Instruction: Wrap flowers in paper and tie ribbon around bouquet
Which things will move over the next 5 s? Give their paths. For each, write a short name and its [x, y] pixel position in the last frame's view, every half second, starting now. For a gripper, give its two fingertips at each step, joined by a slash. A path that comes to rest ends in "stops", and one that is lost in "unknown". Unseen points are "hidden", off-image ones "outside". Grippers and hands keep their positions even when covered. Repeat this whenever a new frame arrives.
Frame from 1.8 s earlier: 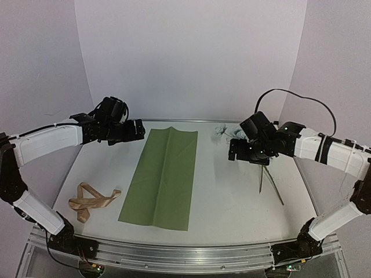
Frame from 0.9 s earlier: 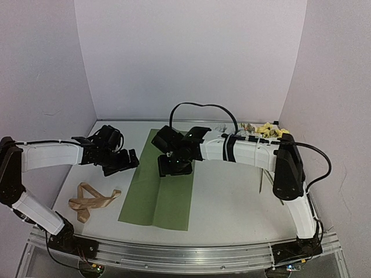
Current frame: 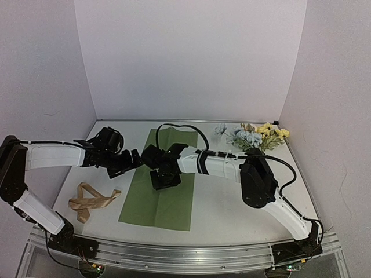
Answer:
green and tan wrapping paper: [163, 180] [175, 183] [179, 184] [176, 184] [176, 185] [176, 184] [176, 184] [176, 184] [176, 183] stops
left gripper: [141, 166]/[140, 160] [145, 176]/[134, 182] [149, 186]/[137, 193] [144, 188]/[133, 196] [135, 197]/[128, 203] [137, 198]/[130, 203] [134, 193]/[129, 199] [133, 193]/[130, 198] [136, 190]/[133, 194] [141, 185]/[139, 189] [145, 181]/[144, 184]
right gripper: [156, 189]/[161, 188] [167, 197]/[171, 196] [174, 195]/[178, 194] [173, 190]/[177, 189] [171, 192]/[175, 192] [172, 189]/[176, 189] [170, 188]/[174, 188] [170, 188]/[174, 188] [170, 187]/[176, 188] [169, 185]/[178, 187] [169, 184]/[181, 187]

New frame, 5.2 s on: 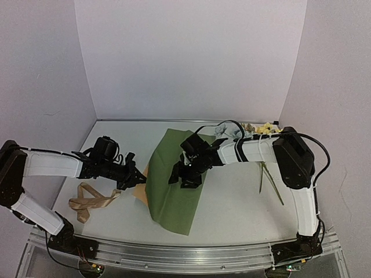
green and tan wrapping paper: [177, 180] [179, 178] [181, 178] [181, 177] [161, 170] [169, 176] [162, 174] [154, 165] [148, 161] [144, 157] [146, 162]
left gripper: [147, 180]/[146, 182] [152, 177]/[151, 180] [159, 177]/[158, 180] [157, 177]/[156, 179] [122, 182]/[121, 184] [114, 182]/[112, 185] [111, 175]/[109, 178] [110, 155]/[107, 158] [107, 151]/[104, 153] [105, 145]/[102, 147] [133, 149]/[126, 151]
right gripper: [169, 183]/[181, 187] [155, 160]/[173, 167] [152, 175]/[164, 179] [160, 178]/[162, 180] [198, 172]/[201, 174] [219, 199]/[221, 200] [213, 198]/[221, 200] [200, 193]/[217, 196] [210, 165]/[228, 172] [202, 143]/[219, 152] [204, 150]/[216, 157]

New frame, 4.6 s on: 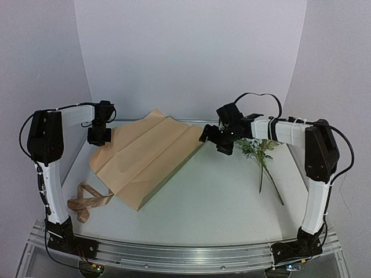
green and tan wrapping paper: [144, 157] [146, 163] [148, 169] [149, 169] [150, 169] [151, 170] [152, 171] [153, 171] [152, 171] [155, 172] [164, 174]
blue flower sprig: [250, 148] [250, 148] [250, 148] [250, 148] [250, 148] [246, 149] [241, 151] [237, 152] [238, 151] [248, 138] [260, 120]
yellow flower sprig: [268, 145] [268, 145] [268, 145] [268, 145] [268, 145] [267, 147] [265, 149] [264, 151] [264, 151] [268, 139] [273, 125]
peach flower sprig: [255, 145] [255, 145] [255, 145] [255, 145] [255, 145] [254, 147] [252, 150] [251, 152] [250, 152] [257, 138] [266, 122]
left gripper: [105, 144]/[101, 146] [139, 150]/[132, 152] [174, 156]/[163, 159] [187, 158]/[176, 161] [199, 159]/[188, 162] [199, 161]/[189, 164] [198, 164]/[188, 167] [198, 166]/[188, 169] [197, 167]/[186, 170] [202, 168]/[192, 171] [214, 169]/[203, 171]
right gripper: [200, 141]/[217, 150] [205, 152]/[216, 159] [211, 163]/[215, 167] [231, 162]/[241, 166] [253, 160]/[268, 163] [249, 162]/[265, 166] [242, 164]/[259, 170] [236, 166]/[254, 173] [240, 167]/[252, 171] [249, 162]/[255, 164] [258, 148]/[263, 151]

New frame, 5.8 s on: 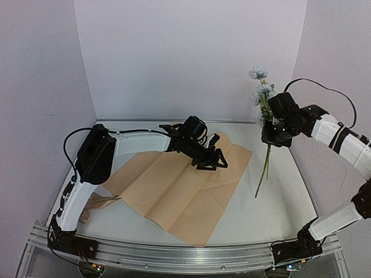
green and tan wrapping paper: [181, 180] [182, 180] [183, 179] [181, 179] [178, 180] [179, 179] [187, 179] [191, 180] stops
blue flower sprig: [263, 113] [254, 115] [248, 119] [230, 120] [198, 125] [189, 139] [199, 148] [199, 134] [190, 132] [183, 141] [183, 141]
yellow flower sprig: [276, 122] [267, 123] [262, 126] [243, 125] [212, 129] [207, 139] [219, 145] [215, 135] [208, 129] [206, 132] [206, 132]
peach flower sprig: [270, 119] [260, 120] [253, 123] [235, 124] [203, 129] [195, 141] [205, 149] [204, 136] [195, 130] [190, 136] [190, 136]
left gripper: [228, 167]/[216, 170] [207, 178]/[196, 179] [201, 180]/[190, 181] [198, 175]/[187, 175] [173, 175]/[162, 175] [161, 177]/[150, 177] [165, 173]/[155, 173] [169, 170]/[159, 170] stops
right gripper: [266, 143]/[271, 145] [259, 145]/[264, 146] [254, 148]/[259, 150] [237, 149]/[243, 150] [206, 152]/[212, 153] [197, 164]/[202, 165] [205, 173]/[211, 173] [204, 160]/[210, 160] [196, 153]/[207, 153] [190, 159]/[209, 159] [191, 167]/[208, 166]

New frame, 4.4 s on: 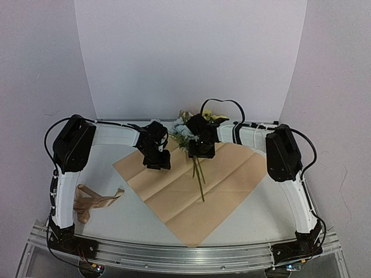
blue flower sprig: [183, 141] [183, 141] [183, 141] [183, 141] [183, 141] [184, 135] [186, 121] [194, 115] [211, 126] [217, 128] [217, 128]
right gripper: [190, 157]/[209, 158] [191, 165]/[208, 165] [192, 169]/[207, 168] [193, 170]/[206, 169] [194, 171]/[203, 170] [194, 164]/[201, 164] [194, 152]/[200, 152] [199, 145]/[205, 146] [197, 152]/[213, 154] [190, 157]/[216, 158] [193, 163]/[216, 164]

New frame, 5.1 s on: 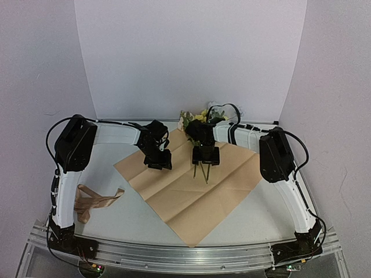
blue flower sprig: [217, 128] [214, 130] [210, 132] [206, 134] [206, 136] [207, 137] [206, 136] [206, 136] [207, 135] stops
yellow flower sprig: [204, 131] [205, 131] [203, 133] [200, 135] [199, 136] [199, 136] [199, 136] [199, 136] [198, 135] [196, 133] [196, 133]
peach flower sprig: [190, 136] [190, 136] [188, 138] [185, 141] [183, 144] [183, 144] [183, 144] [184, 143] [184, 141] stops
right gripper: [194, 164]/[216, 165] [197, 170]/[206, 171] [195, 174]/[203, 175] [193, 178]/[201, 178] [193, 180]/[202, 180] [193, 177]/[208, 177] [191, 180]/[201, 179] [191, 178]/[200, 177] [190, 175]/[200, 174] [190, 167]/[201, 166] [185, 160]/[198, 159]

